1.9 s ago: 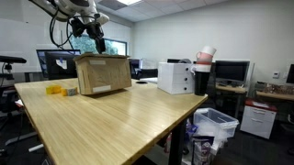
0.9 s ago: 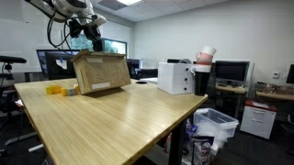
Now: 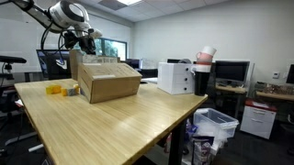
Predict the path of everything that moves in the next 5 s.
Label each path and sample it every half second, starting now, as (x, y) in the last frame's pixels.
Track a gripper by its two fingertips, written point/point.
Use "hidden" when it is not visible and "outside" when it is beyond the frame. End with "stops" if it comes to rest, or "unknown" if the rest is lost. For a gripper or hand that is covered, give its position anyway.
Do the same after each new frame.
gripper: (95, 72)/(95, 72) (95, 75)/(95, 76) (95, 61)/(94, 62) (98, 54)/(97, 57) (97, 56)/(96, 61) (87, 63)/(85, 67) (77, 67)/(73, 70) (74, 73)/(70, 75) (72, 75)/(67, 78) (76, 75)/(70, 79) (80, 77)/(76, 80)

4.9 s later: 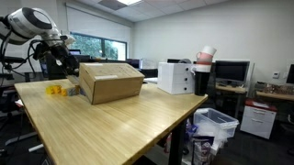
gripper: (79, 76)/(75, 80) (80, 78)/(79, 80) (82, 73)/(81, 73) (85, 53)/(85, 54) (79, 45)/(79, 45) (77, 56)/(75, 58) (73, 65)/(68, 69) (73, 66)/(67, 70) (64, 68)/(59, 73) (48, 73)/(46, 79) (38, 74)/(37, 80)

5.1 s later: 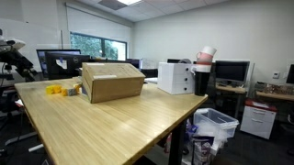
gripper: (37, 75)/(34, 80) (27, 73)/(22, 78) (58, 67)/(51, 72) (68, 57)/(59, 63) (76, 58)/(64, 62) (102, 56)/(88, 58) (94, 59)/(80, 62) (81, 62)/(68, 68) (86, 62)/(76, 69) (87, 67)/(77, 73) (86, 70)/(75, 77)

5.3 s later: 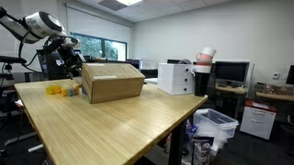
gripper: (85, 72)/(74, 79) (83, 76)/(73, 83) (85, 73)/(81, 77) (82, 63)/(81, 64) (81, 61)/(81, 62) (77, 62)/(73, 68) (76, 66)/(69, 76) (77, 70)/(69, 80) (80, 71)/(72, 81) (86, 72)/(79, 81) (89, 75)/(87, 78)

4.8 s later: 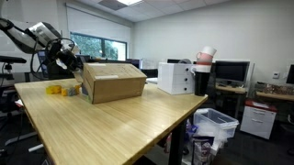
cardboard box: (112, 82) (112, 78) (110, 75) (108, 71) (106, 66) (105, 63) (107, 66) (111, 68) (118, 67) (121, 71) (123, 77)
gripper: (89, 74)/(85, 79) (88, 72)/(88, 73) (86, 61)/(86, 62) (86, 45)/(86, 46) (90, 34)/(89, 35) (92, 34)/(92, 35) (98, 42)/(97, 42) (105, 43)/(104, 44) (111, 43)/(110, 44) (114, 46)/(114, 46) (112, 54)/(111, 55)

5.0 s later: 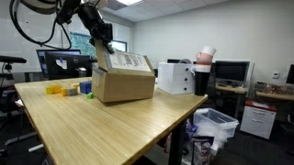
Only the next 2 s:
gripper: (112, 54)/(111, 55) (110, 59)/(109, 60) (110, 61)/(109, 62) (99, 57)/(92, 61) (78, 53)/(65, 57)

